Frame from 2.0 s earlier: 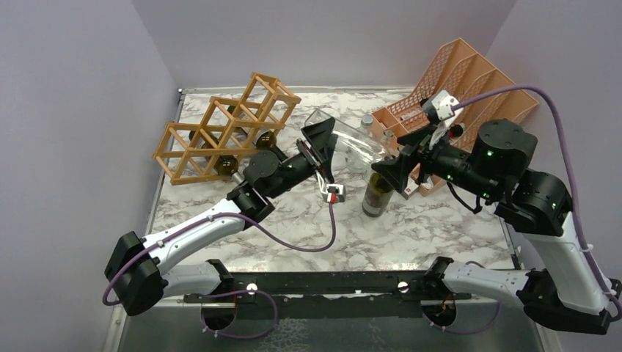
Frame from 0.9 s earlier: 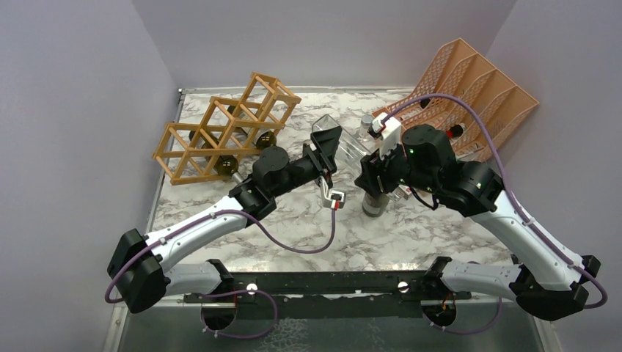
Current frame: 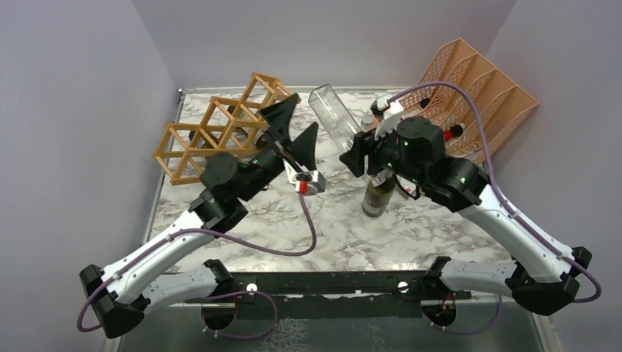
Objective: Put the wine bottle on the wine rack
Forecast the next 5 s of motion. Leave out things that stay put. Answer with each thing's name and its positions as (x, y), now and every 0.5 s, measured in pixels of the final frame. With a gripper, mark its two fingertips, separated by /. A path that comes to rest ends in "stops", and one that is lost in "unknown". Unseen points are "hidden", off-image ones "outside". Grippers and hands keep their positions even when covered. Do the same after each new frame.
clear glass bottle: (336, 120) (301, 149) (279, 150) (263, 152) hidden hidden hidden hidden hidden (240, 136) (240, 136)
robot's left gripper: (298, 94)/(317, 121) (203, 72)/(254, 90) (217, 118)/(258, 124) (211, 119)/(253, 123) (208, 114)/(250, 118) (205, 114)/(248, 118) (205, 116)/(248, 120) (205, 116)/(247, 121) (198, 110)/(242, 115) (210, 115)/(253, 123) (245, 135)/(281, 146)
robot's right gripper: (342, 155)/(359, 147) (307, 175)/(321, 167) (278, 189)/(290, 181) (267, 179)/(279, 173) (257, 169)/(269, 163) (243, 157)/(256, 152) (238, 153)/(251, 148) (233, 149)/(251, 141) (234, 144)/(254, 135) (270, 129)/(294, 117) (356, 130)/(389, 123)

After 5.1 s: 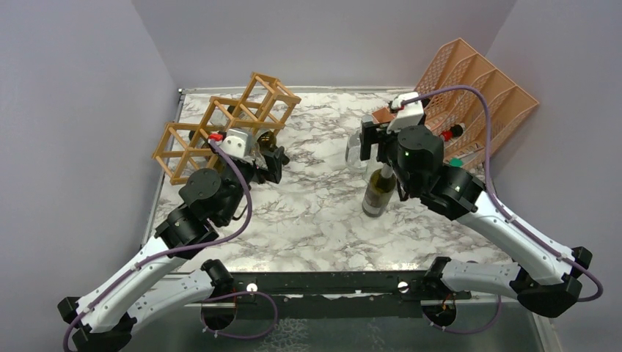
green wine bottle with label: (379, 192) (379, 192) (372, 190) (360, 187) (345, 185) (343, 193) (344, 194) (345, 190) (354, 164) (352, 140) (351, 142)
robot's left gripper: (248, 136)/(283, 147) (261, 144)/(294, 156) (275, 148)/(305, 162) (307, 163)/(330, 185) (333, 176)/(346, 205) (345, 186)/(349, 219) (348, 188)/(350, 218) (347, 180)/(352, 208) (345, 145)/(351, 171) (356, 123)/(355, 142) (360, 129)/(354, 143)
robot's right gripper: (363, 133)/(395, 128) (379, 158)/(398, 157) (381, 164)/(391, 162) (361, 161)/(370, 157) (346, 162)/(353, 155) (343, 178)/(347, 169) (346, 175)/(350, 165) (347, 178)/(355, 161) (376, 158)/(396, 137) (384, 171)/(404, 156) (369, 193)/(385, 184)

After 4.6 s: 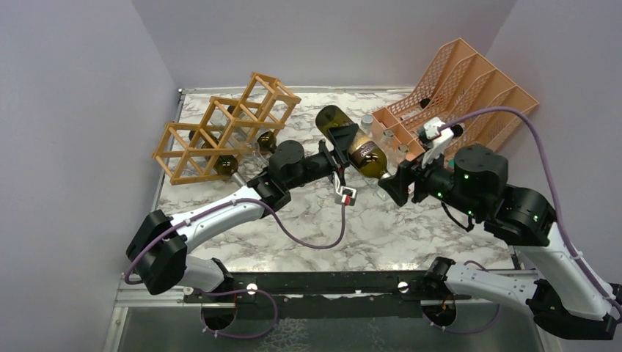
green wine bottle with label: (353, 143) (351, 142) (348, 141) (348, 137) (342, 130) (332, 128) (303, 145) (293, 135) (292, 132) (289, 126) (278, 114)
robot's left gripper: (358, 126)/(355, 143) (360, 130)/(352, 144) (359, 133)/(350, 145) (359, 127)/(352, 142) (328, 109)/(335, 133) (239, 73)/(285, 89) (235, 100)/(276, 111) (227, 112)/(268, 123) (226, 114)/(267, 125) (226, 115)/(267, 126) (231, 114)/(271, 125)
robot's right gripper: (380, 179)/(398, 167) (365, 193)/(379, 186) (363, 192)/(371, 188) (368, 181)/(377, 177) (364, 170)/(373, 167) (341, 175)/(349, 172) (321, 184)/(328, 180) (313, 173)/(321, 169) (313, 167)/(321, 163) (310, 162)/(317, 158) (303, 149)/(309, 144)

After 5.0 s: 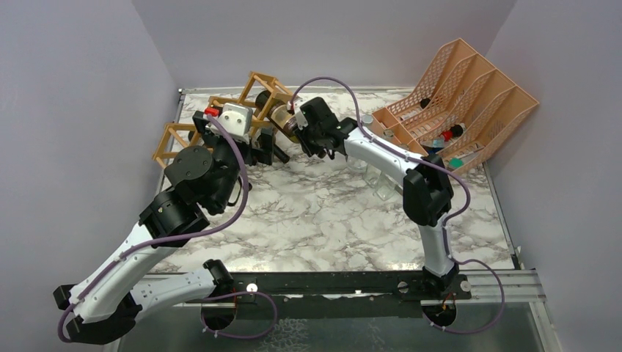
green wine bottle with label: (278, 115) (273, 110) (269, 105) stops
slim clear glass bottle: (390, 178) (390, 178) (390, 178) (390, 178) (390, 178) (390, 178) (390, 178) (390, 178) (389, 178) (384, 181) (359, 176)
robot's left gripper: (231, 114)/(271, 125) (232, 113)/(272, 125) (232, 113)/(272, 125) (232, 113)/(272, 125) (229, 114)/(270, 125) (230, 115)/(270, 127) (246, 130)/(282, 145) (265, 139)/(297, 157) (272, 139)/(304, 157) (296, 161)/(322, 179) (320, 167)/(342, 187)
robot's right gripper: (303, 150)/(309, 145) (298, 140)/(304, 134) (294, 135)/(301, 128) (285, 127)/(293, 119) (278, 122)/(290, 113) (292, 111)/(307, 102) (355, 127)/(377, 120) (396, 143)/(419, 140) (394, 152)/(404, 151) (389, 157)/(398, 155) (364, 158)/(371, 156)

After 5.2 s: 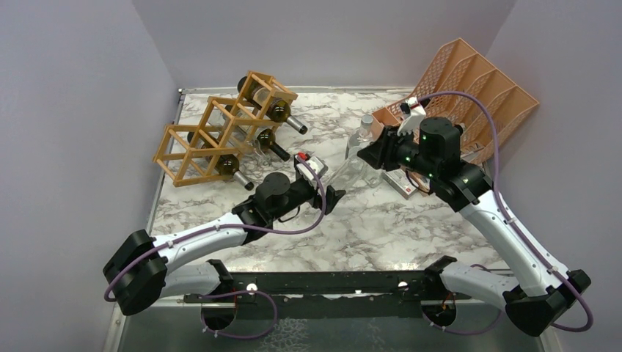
slim clear glass bottle: (349, 173) (344, 170) (343, 169) (343, 165) (338, 160) (340, 155) (343, 157) (342, 156) (344, 152) (351, 136) (334, 139)
robot's left gripper: (324, 168)/(345, 190) (323, 172)/(340, 191) (323, 168)/(336, 186) (325, 155)/(330, 173) (336, 149)/(336, 164) (344, 144)/(343, 156) (347, 149)/(342, 161) (349, 148)/(343, 162) (348, 148)/(343, 162) (343, 131)/(342, 157) (283, 87)/(317, 112)
robot's right gripper: (359, 152)/(366, 151) (356, 149)/(363, 149) (357, 149)/(366, 150) (375, 152)/(395, 141) (365, 161)/(383, 145) (363, 165)/(380, 146) (362, 185)/(372, 167) (360, 190)/(371, 175) (360, 186)/(370, 173) (365, 167)/(379, 158) (347, 164)/(360, 157)

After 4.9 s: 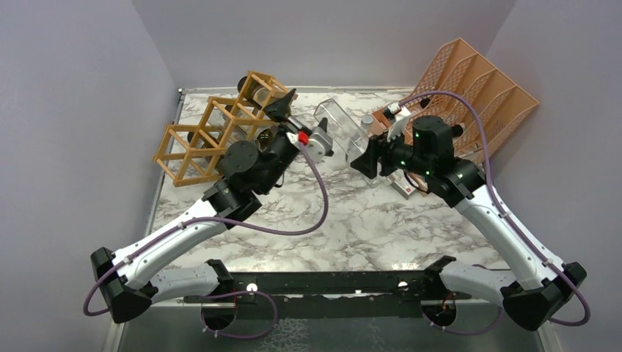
slim clear glass bottle: (343, 130) (292, 177) (242, 190) hidden hidden hidden hidden (192, 167) (190, 164) (187, 161) (187, 160)
robot's left gripper: (296, 89)/(325, 117) (255, 82)/(297, 98) (241, 100)/(282, 114) (223, 106)/(266, 120) (224, 107)/(266, 121) (225, 111)/(267, 125) stops
robot's right gripper: (353, 163)/(366, 156) (304, 192)/(316, 182) (248, 222)/(260, 212) (224, 209)/(238, 202) (208, 198)/(223, 193) (202, 193)/(217, 187) (199, 188)/(214, 182) (195, 183)/(212, 174) (196, 176)/(211, 168) (193, 171)/(207, 164) (194, 171)/(213, 162)

